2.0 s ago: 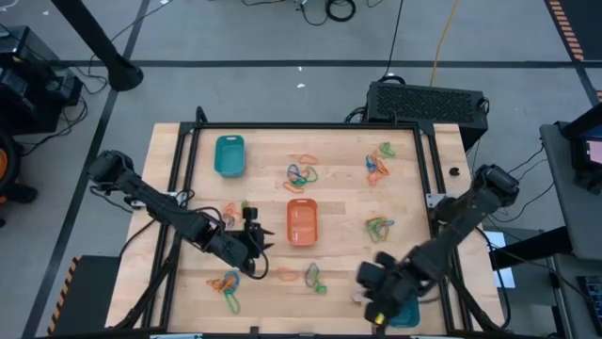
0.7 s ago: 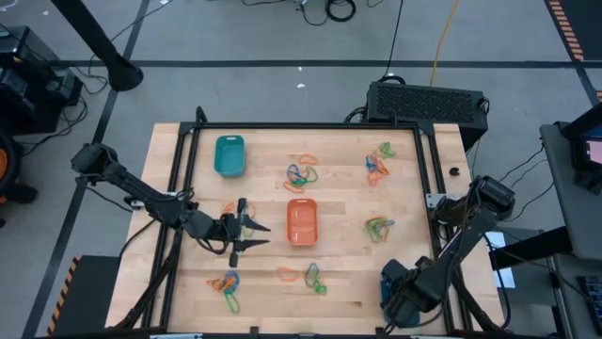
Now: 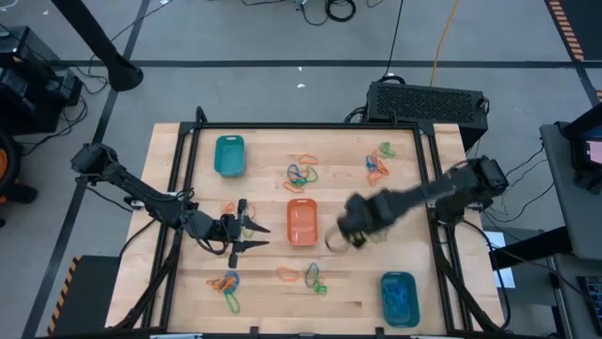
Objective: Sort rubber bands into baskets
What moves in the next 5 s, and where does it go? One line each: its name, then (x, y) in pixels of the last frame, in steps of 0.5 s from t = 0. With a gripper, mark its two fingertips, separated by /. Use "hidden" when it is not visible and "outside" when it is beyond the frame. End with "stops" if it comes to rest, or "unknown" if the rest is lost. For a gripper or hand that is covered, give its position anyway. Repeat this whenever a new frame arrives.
blue rubber band: (371, 164) hidden hidden hidden hidden (371, 162) hidden hidden (382, 282) (386, 285) (389, 287)
robot's left gripper: (271, 233)/(269, 243) (270, 233)/(268, 244) (271, 227)/(270, 237) (272, 226)/(271, 236) (272, 226)/(271, 236) (272, 226)/(271, 236) (272, 226)/(271, 236) (272, 227)/(271, 237) (271, 236)/(269, 246) (272, 255)/(268, 264) (273, 256)/(270, 266)
robot's right gripper: (365, 220)/(369, 216) (370, 169)/(377, 165) (371, 164)/(379, 160) (374, 164)/(380, 161) (375, 164)/(376, 164) (370, 158)/(370, 158) (355, 159)/(355, 159) (365, 200)/(365, 200) (386, 276)/(386, 276) (400, 302)/(400, 302) (405, 298)/(406, 298)

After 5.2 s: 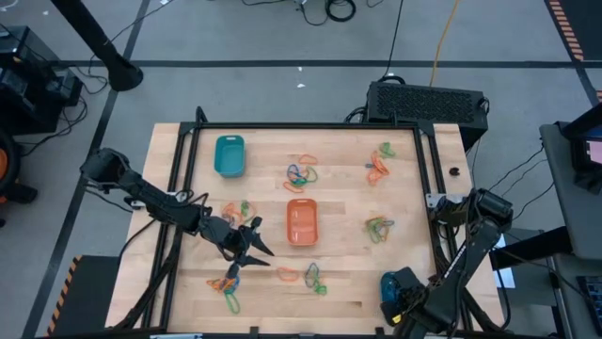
robot's right gripper: (410, 297)/(412, 296) (408, 299)/(415, 295) (358, 300)/(363, 295) (302, 295)/(303, 289) (312, 267)/(315, 262) (315, 263)/(318, 259) (316, 268)/(319, 265) (314, 259)/(314, 259) (323, 254)/(323, 254) (364, 282)/(364, 282) (390, 287)/(390, 287)

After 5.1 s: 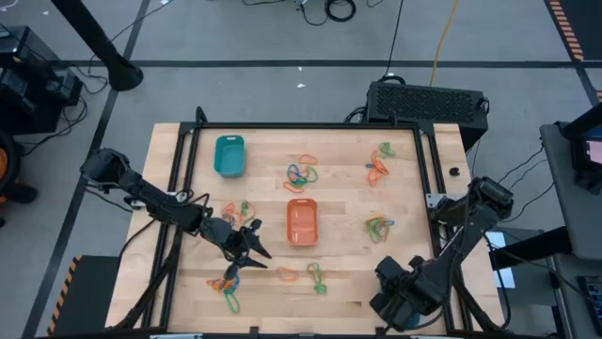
robot's right gripper: (394, 288)/(394, 288) (403, 292)/(403, 292) (408, 289)/(411, 286) (401, 276)/(406, 272) (378, 234)/(383, 230) (387, 214)/(392, 211) (392, 220)/(397, 217) (391, 226)/(391, 226) (392, 219)/(392, 219) (392, 222)/(396, 221) (390, 224)/(396, 222)

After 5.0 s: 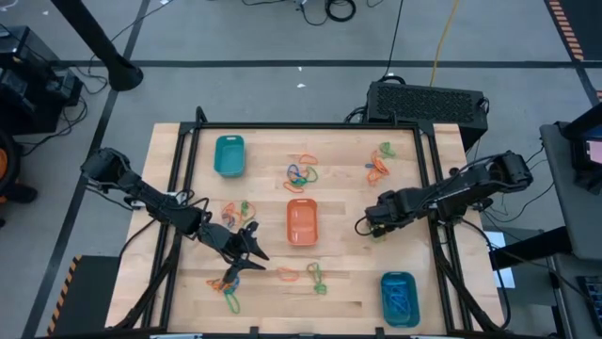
blue rubber band: hidden hidden hidden hidden (395, 280) hidden hidden hidden (397, 293) stops
robot's left gripper: (268, 261)/(265, 270) (268, 261)/(265, 270) (268, 261)/(265, 270) (265, 266)/(261, 275) (266, 264)/(263, 273) (264, 257)/(261, 266) (267, 235)/(266, 244) (266, 220)/(266, 228) (246, 251)/(247, 258) (235, 268)/(236, 276) (229, 272)/(230, 281)
robot's right gripper: (390, 224)/(396, 222) (391, 220)/(392, 220) (389, 213)/(389, 213) (384, 300)/(384, 300) (411, 302)/(411, 302) (404, 296)/(406, 294) (403, 286)/(409, 278) (366, 241)/(370, 232) (318, 251)/(315, 242) (310, 251)/(307, 242) (312, 253)/(309, 244)

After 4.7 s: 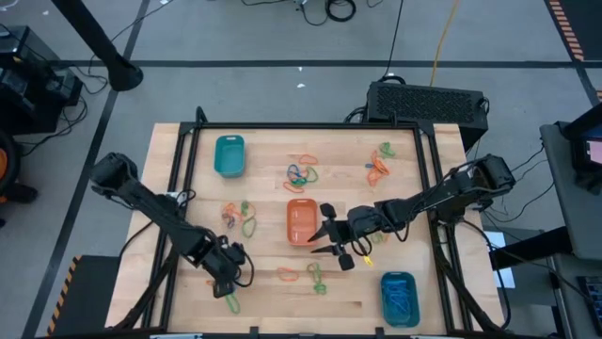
robot's left gripper: (233, 270)/(234, 278) (229, 273)/(229, 281) (229, 277)/(229, 277) (232, 274)/(232, 274) (234, 271)/(234, 272) (238, 267)/(238, 274) (246, 284)/(245, 290) (242, 283)/(241, 290) (245, 281)/(245, 287) (241, 281)/(240, 287) (244, 285)/(244, 286)

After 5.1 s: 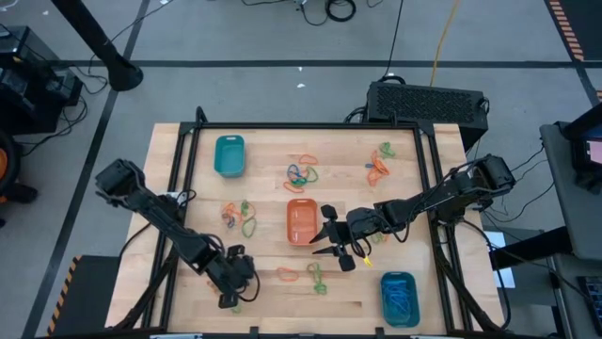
blue rubber band: hidden hidden (269, 274) (271, 274) (293, 261) hidden (388, 290) (389, 290) (393, 290) stops
robot's left gripper: (248, 285)/(248, 285) (258, 282)/(258, 282) (270, 278)/(270, 278) (270, 278)/(270, 279) (271, 270)/(269, 280) (265, 274)/(263, 286) (262, 276)/(260, 288) (250, 284)/(248, 295) (234, 279)/(235, 290) (240, 234)/(243, 245) (264, 188)/(268, 196)
robot's right gripper: (312, 252)/(309, 243) (300, 260)/(297, 250) (275, 281)/(271, 273) (275, 271)/(275, 270) (296, 259)/(296, 259) (364, 275)/(364, 275) (398, 293)/(398, 292) (405, 300)/(407, 295) (406, 304)/(411, 294) (403, 295)/(405, 284) (368, 234)/(373, 222)

